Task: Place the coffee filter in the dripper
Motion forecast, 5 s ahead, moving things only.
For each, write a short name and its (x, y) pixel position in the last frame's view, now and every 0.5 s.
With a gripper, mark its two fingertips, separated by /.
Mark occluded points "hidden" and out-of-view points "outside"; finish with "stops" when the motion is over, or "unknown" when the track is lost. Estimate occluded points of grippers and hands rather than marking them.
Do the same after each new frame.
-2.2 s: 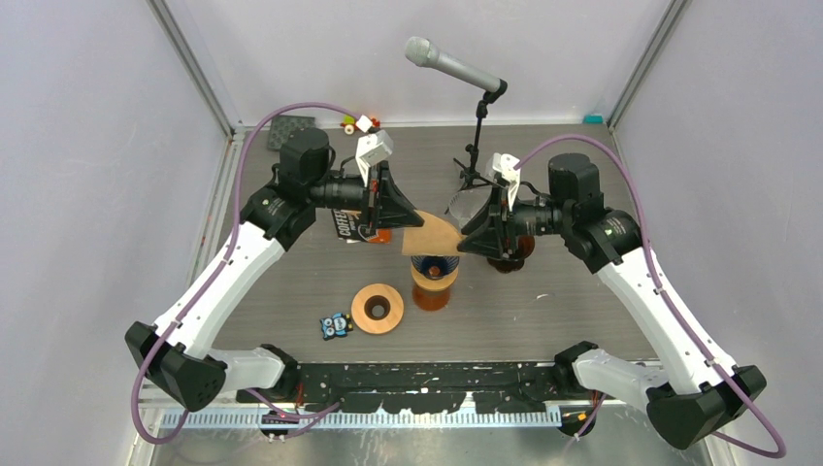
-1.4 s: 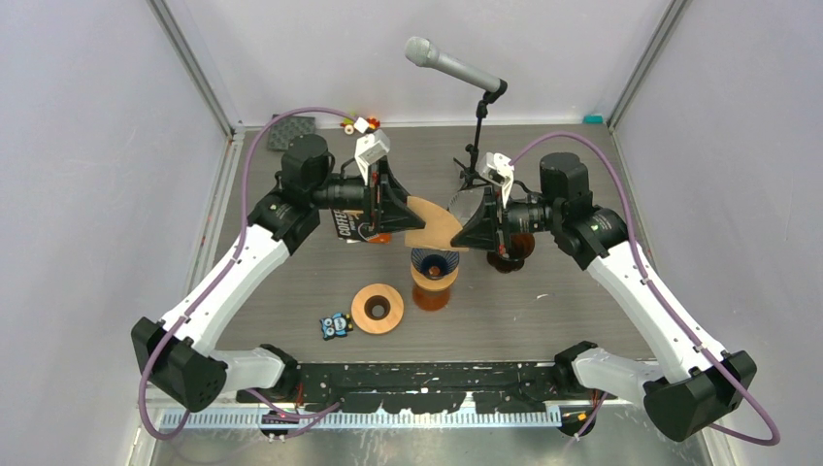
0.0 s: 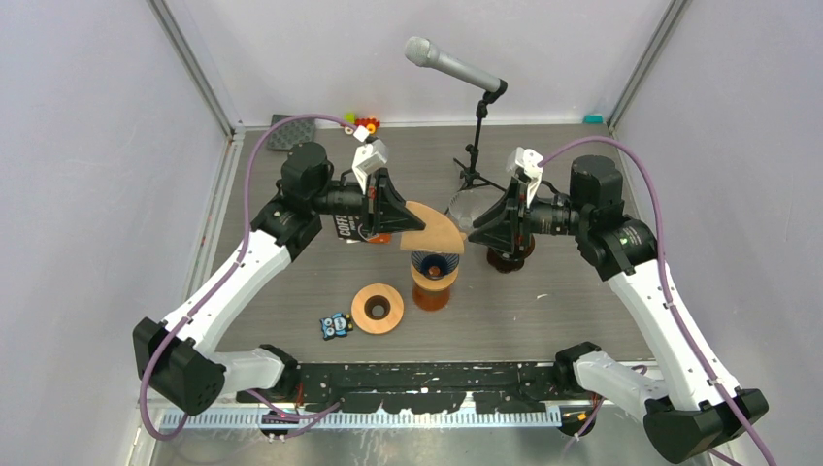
brown paper coffee filter: (430, 230) (430, 230) (431, 230) (431, 230) (431, 231) (433, 235) (432, 236) (431, 239) (436, 242) (440, 244) (443, 240)
robot's left gripper: (425, 223)/(425, 224) (425, 223)/(425, 224) (425, 224)/(425, 225) (426, 226)/(426, 227) (427, 227)/(426, 228) (428, 231)/(428, 232) (429, 235)/(429, 236) (429, 238)/(429, 239) (432, 236)/(432, 237) (436, 237)/(436, 238) (439, 233)/(438, 234)
robot's right gripper: (470, 235)/(473, 222) (465, 234)/(467, 224) (464, 232)/(466, 223) (461, 232)/(463, 224) (461, 236)/(462, 228) (462, 237)/(463, 229) (461, 236)/(462, 230) (461, 235)/(462, 231) (461, 245)/(461, 240) (453, 248)/(453, 245) (448, 245)/(448, 245)

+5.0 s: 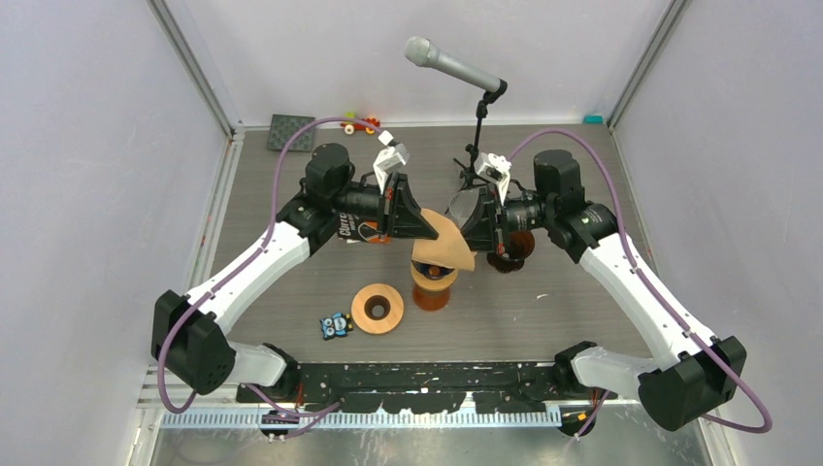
brown paper coffee filter: (442, 243) (447, 209) (446, 186) (445, 173) (446, 175) (446, 177) (444, 177) (443, 177) stops
robot's left gripper: (438, 233)/(438, 234) (433, 192)/(438, 208) (414, 161)/(440, 171) (415, 168)/(442, 167) (422, 173)/(446, 170) (427, 174)/(448, 171) (422, 168)/(444, 168) (419, 170)/(441, 171) (421, 171)/(435, 173) (430, 174)/(433, 175) (432, 176)/(434, 176)
robot's right gripper: (449, 245)/(449, 245) (453, 218)/(453, 218) (449, 185)/(449, 185) (450, 179)/(450, 179) stops

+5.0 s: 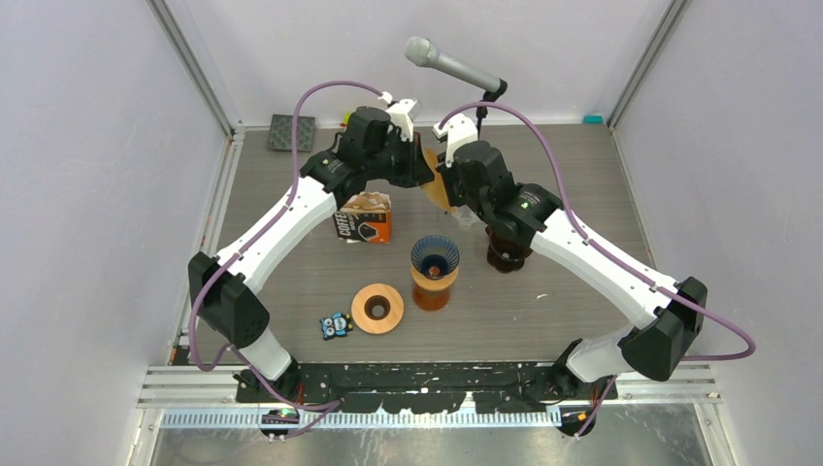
robot's left gripper: (433, 176)/(434, 176) (431, 176)/(435, 177) (429, 177)/(443, 179) (425, 175)/(439, 177) (432, 177)/(433, 177) (430, 177)/(431, 177) (428, 176)/(429, 176) (425, 177)/(427, 178) (425, 178)/(426, 178) (420, 176)/(432, 182) (411, 169)/(437, 187)
robot's right gripper: (446, 179)/(450, 177) (447, 179)/(447, 179) (447, 178)/(447, 178) (447, 178)/(447, 178) (447, 178)/(447, 178) (448, 176)/(448, 176) (452, 177)/(453, 177) (458, 174)/(459, 174) (457, 178)/(458, 178) (451, 185)/(451, 185) (443, 195)/(443, 195)

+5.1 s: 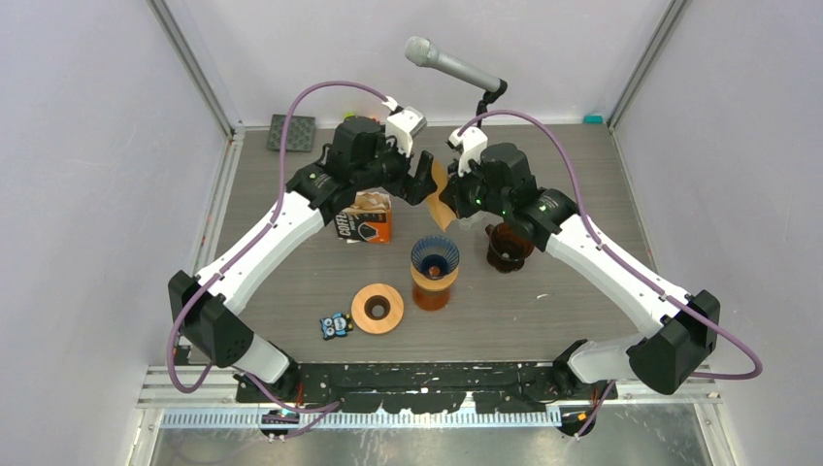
brown paper coffee filter: (441, 196) (442, 202) (445, 206) (448, 210) (448, 213) (448, 213) (446, 217) (440, 227) (439, 229) (442, 235) (441, 242)
robot's left gripper: (411, 168)/(437, 187) (416, 175)/(436, 191) (420, 177)/(439, 193) (421, 171)/(440, 198) (428, 172)/(442, 195) (432, 183)/(439, 197) (431, 193)/(435, 200) (425, 209)/(426, 211) (421, 205)/(425, 211) (403, 191)/(422, 224) (389, 205)/(409, 241)
robot's right gripper: (442, 196)/(442, 196) (445, 200)/(445, 200) (451, 196)/(451, 196) (450, 208)/(450, 208) (450, 214)/(450, 214) (450, 211)/(450, 211) (453, 215)/(453, 215) (448, 220)/(449, 220) (444, 223)/(444, 223) (446, 231)/(446, 231) (442, 242)/(442, 242)

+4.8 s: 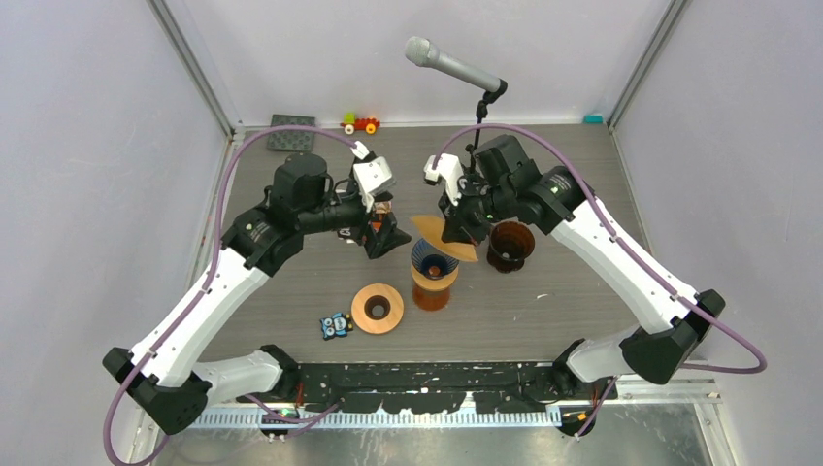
robot's left gripper: (393, 198)/(411, 237) (385, 208)/(409, 237) (379, 219)/(404, 234) (384, 220)/(407, 233) (389, 223)/(411, 231) (389, 221)/(408, 228) (391, 220)/(409, 226) (396, 222)/(413, 228) (398, 223)/(415, 231) (401, 229)/(416, 239) (402, 234)/(417, 244)
robot's right gripper: (444, 238)/(444, 238) (441, 249)/(441, 249) (439, 249)/(439, 249) (434, 250)/(434, 250) (435, 249)/(435, 249) (435, 249)/(435, 249) (434, 250)/(435, 245) (432, 253)/(436, 242) (434, 251)/(439, 238) (441, 249)/(450, 233) (454, 254)/(464, 240)

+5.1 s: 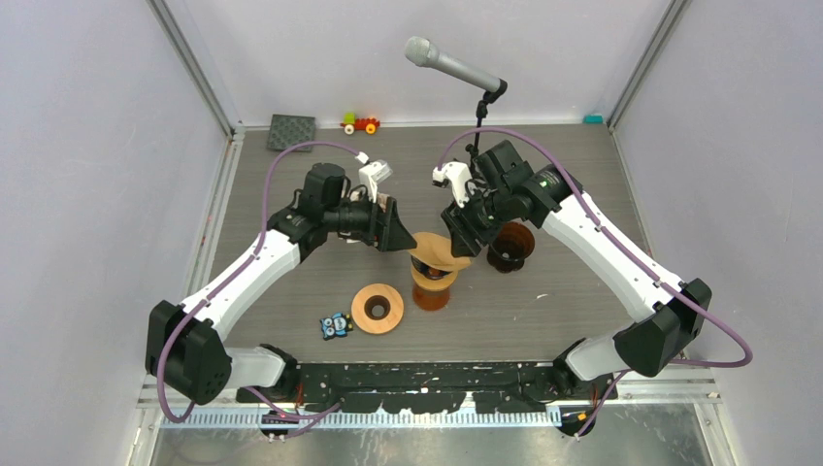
robot's left gripper: (402, 233)/(417, 243) (406, 238)/(420, 249) (407, 241)/(421, 251) stops
robot's right gripper: (454, 253)/(464, 239) (450, 252)/(460, 237) (448, 247)/(458, 232) (449, 253)/(462, 238) (450, 258)/(462, 245) (450, 259)/(459, 251) (448, 262)/(456, 254) stops

